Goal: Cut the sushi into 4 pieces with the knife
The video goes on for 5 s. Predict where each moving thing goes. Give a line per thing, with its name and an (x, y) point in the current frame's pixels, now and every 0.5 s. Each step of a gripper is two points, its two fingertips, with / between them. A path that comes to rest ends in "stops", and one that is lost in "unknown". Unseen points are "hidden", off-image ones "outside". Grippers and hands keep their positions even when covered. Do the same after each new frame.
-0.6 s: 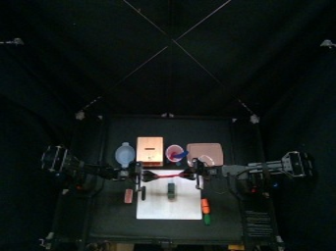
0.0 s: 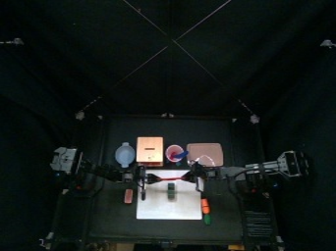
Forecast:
red knife: (169, 179) (170, 181) (170, 183) (170, 184) (170, 185) (171, 186) (171, 186) (171, 185) (171, 179) (170, 189) (170, 189)
sushi roll piece: (171, 186) (171, 186) (171, 186) (171, 186) (171, 186) (171, 185) (171, 184) (171, 183) (172, 178) stops
robot's left gripper: (159, 176)/(159, 178) (160, 181)/(160, 182) (161, 181)/(161, 182) (161, 181)/(161, 183) (162, 182)/(161, 184) (161, 183)/(161, 184) (162, 184)/(162, 186) (162, 183)/(162, 184) (162, 176)/(162, 178) (160, 185)/(160, 186) (161, 187)/(160, 188)
robot's right gripper: (184, 180)/(184, 179) (185, 185)/(185, 184) (185, 185)/(185, 184) (186, 185)/(186, 184) (186, 186)/(186, 185) (185, 186)/(185, 185) (186, 187)/(186, 186) (186, 187)/(186, 187) (186, 182)/(186, 181) (186, 190)/(186, 190) (186, 192)/(186, 192)

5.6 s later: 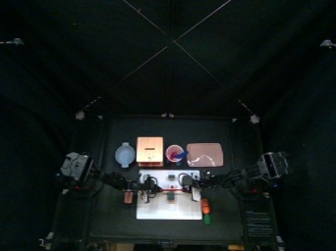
red knife: (171, 190) (171, 189) (171, 188) (171, 190) (170, 193) (170, 194) (171, 194) (171, 195) (170, 197) (170, 201) (170, 205)
sushi roll piece: (171, 198) (171, 198) (171, 198) (171, 198) (171, 198) (171, 198) (171, 198) (170, 199) (170, 200) (170, 202) (170, 207)
robot's left gripper: (161, 188)/(161, 189) (160, 188)/(160, 189) (161, 187)/(161, 188) (162, 183)/(162, 184) (161, 189)/(161, 191) (161, 192)/(161, 193) (161, 192)/(161, 193) (161, 195)/(160, 196) (160, 195)/(160, 197) (160, 198)/(160, 199) (160, 202)/(160, 204)
robot's right gripper: (186, 193)/(186, 192) (186, 194)/(186, 193) (186, 190)/(186, 189) (186, 186)/(186, 186) (185, 194)/(185, 193) (185, 195)/(185, 194) (185, 195)/(185, 194) (185, 197)/(185, 196) (185, 197)/(185, 196) (185, 201)/(185, 200) (184, 204)/(184, 203)

